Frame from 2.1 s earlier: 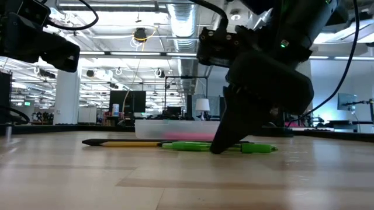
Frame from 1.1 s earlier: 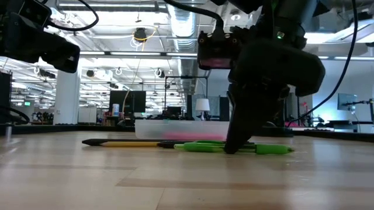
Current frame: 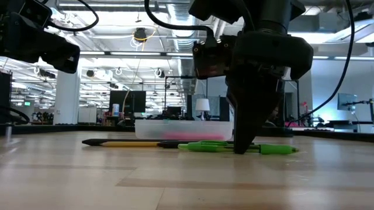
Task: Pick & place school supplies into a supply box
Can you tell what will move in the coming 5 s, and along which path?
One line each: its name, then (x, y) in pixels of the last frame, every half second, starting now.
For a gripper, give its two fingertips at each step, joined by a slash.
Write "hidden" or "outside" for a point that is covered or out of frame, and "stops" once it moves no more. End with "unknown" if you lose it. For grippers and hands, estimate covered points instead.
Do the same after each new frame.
green pen: (238, 148) (236, 148) (224, 133) (197, 102) (188, 97) (189, 108) (188, 128) (188, 132) stops
robot's left gripper: (77, 50)/(65, 43) (76, 50)/(65, 43) (76, 50)/(65, 43) (76, 49)/(64, 43) (76, 50)/(64, 43) (76, 50)/(65, 43) (76, 50)/(65, 43) (70, 46)/(56, 39) (81, 67)/(71, 61) (93, 67)/(81, 63) (119, 97)/(109, 96)
robot's right gripper: (247, 161)/(247, 161) (245, 161)/(244, 160) (235, 147)/(234, 147) (201, 100)/(200, 99) (188, 101)/(188, 101) (188, 105)/(188, 104) (189, 107)/(190, 104) (188, 98)/(186, 96) (191, 84)/(188, 82) (207, 77)/(204, 75) (263, 55)/(259, 52)

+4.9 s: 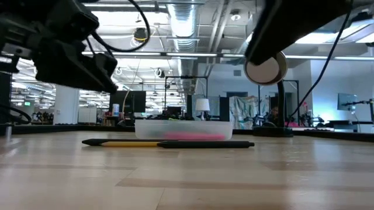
black pen: (130, 142) (130, 142) (130, 142) (130, 142) (128, 142) (129, 141) (129, 141) (131, 141) (131, 141) (131, 141) (150, 128)
robot's left gripper: (116, 89)/(105, 88) (132, 118)/(124, 120) (150, 126)/(146, 129) (146, 131)/(142, 135) (144, 136)/(139, 139) (138, 142)/(134, 145) (133, 147)/(132, 148) (128, 151)/(128, 152) (124, 154)/(123, 155) (131, 147)/(130, 147) (153, 118)/(153, 119)
robot's right gripper: (252, 64)/(248, 60) (300, 16)/(295, 16) outside/(305, 1) (312, 0)/(305, 1) (312, 0)/(305, 1) (312, 0)/(304, 1) (311, 0)/(304, 2) (311, 0)/(304, 2) (307, 2)/(301, 3) stops

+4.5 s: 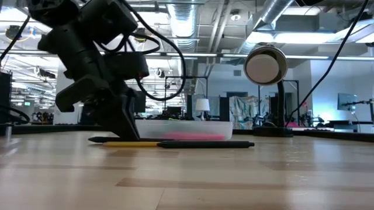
black pen: (131, 141) (150, 128) (168, 115) (186, 102) (186, 115) (185, 129) (185, 132) stops
yellow pencil: (160, 144) (160, 144) (160, 144) (160, 144) (160, 144) (160, 144) (160, 144) (160, 144) (160, 144) (167, 143) (195, 142)
robot's left gripper: (131, 147)/(130, 147) (153, 118)/(153, 119) (172, 109)/(172, 109) (186, 102)/(186, 102) (189, 123)/(189, 124) (190, 92)/(189, 92) (136, 56)/(129, 52) (93, 58)/(83, 54) (86, 48)/(75, 44) stops
robot's right gripper: (307, 2)/(301, 3) (308, 3)/(301, 3) (308, 3)/(301, 4) (297, 47)/(293, 42) (296, 51)/(293, 45) (275, 61)/(275, 55) (215, 101)/(214, 93) (201, 132)/(198, 126) (197, 134)/(193, 130) (203, 147)/(200, 143) (216, 153)/(213, 148)

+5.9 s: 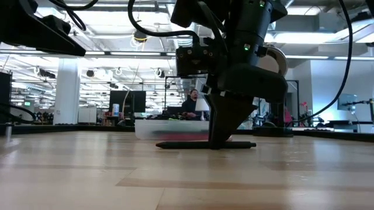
black pen: (206, 145) (206, 145) (206, 145) (204, 143) (193, 133) (181, 114) (174, 98) (180, 115) (183, 133) stops
robot's left gripper: (84, 52)/(73, 48) (84, 52)/(73, 48) (84, 52)/(73, 48) (84, 53)/(73, 49) (84, 53)/(73, 49) (82, 57)/(71, 54) (82, 57)/(71, 53) (82, 57)/(71, 54) (82, 57)/(71, 53) (83, 56)/(72, 53) (112, 66)/(106, 63)
robot's right gripper: (211, 149)/(209, 147) (206, 148)/(204, 146) (211, 150)/(210, 150) (212, 151)/(211, 151) (206, 148)/(206, 147) (190, 115)/(189, 114) (176, 99)/(176, 99) (176, 105)/(176, 104) (181, 107)/(182, 106) (189, 99)/(188, 97) (209, 19)/(208, 21)

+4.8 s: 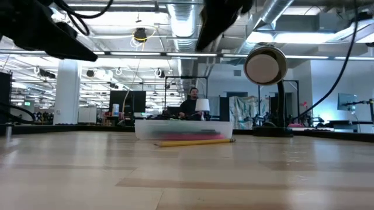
yellow pencil: (195, 142) (195, 142) (195, 142) (195, 142) (197, 143) (200, 143) (193, 143) (177, 144) (162, 144) (151, 143) (146, 133)
robot's left gripper: (96, 57)/(89, 53) (144, 66)/(141, 63) (197, 93)/(200, 93) (203, 126)/(209, 129) (201, 144)/(208, 146) (195, 157)/(198, 160) (189, 166)/(189, 167) (181, 169)/(181, 170) (143, 158)/(142, 159) (134, 154)/(134, 154) (141, 134)/(141, 134)
robot's right gripper: (197, 52)/(196, 52) outside (282, 2)/(277, 5) (301, 9)/(295, 12) (304, 4)/(298, 7) (304, 4)/(297, 8) (304, 5)/(298, 9) (303, 22)/(296, 24) stops

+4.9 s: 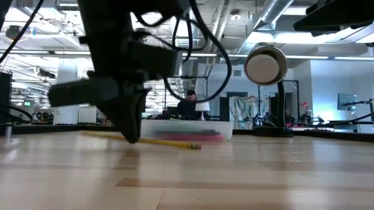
black pen: (185, 132) (185, 132) (185, 132) (185, 132) (185, 132) (185, 132) (185, 132) (186, 132) (187, 133) (188, 133) (194, 133)
black pen: (183, 133) (183, 133) (183, 133) (183, 133) (183, 133) (183, 133) (183, 133) (184, 133) (185, 133) (187, 133) (192, 134)
yellow pencil: (140, 140) (167, 103) (172, 108) (178, 113) (183, 117) (184, 120) (184, 120) (184, 120) (186, 120) (187, 120) (191, 120)
robot's left gripper: (134, 141)/(134, 141) (162, 104)/(162, 104) (182, 100)/(182, 101) (189, 113)/(189, 113) (184, 117)/(185, 117) (185, 113)/(187, 117) (176, 104)/(177, 107) (170, 117)/(170, 118) (170, 122)/(169, 123) (161, 130)/(160, 131) (163, 131)/(162, 131)
robot's right gripper: (302, 23)/(296, 26) (303, 24)/(296, 27) (303, 24)/(296, 27) (304, 30)/(298, 33) (304, 30)/(298, 33) (304, 30)/(298, 33) (304, 31)/(298, 35) (303, 68)/(297, 69) (300, 64)/(294, 66) (298, 57)/(292, 60) (298, 57)/(292, 60)

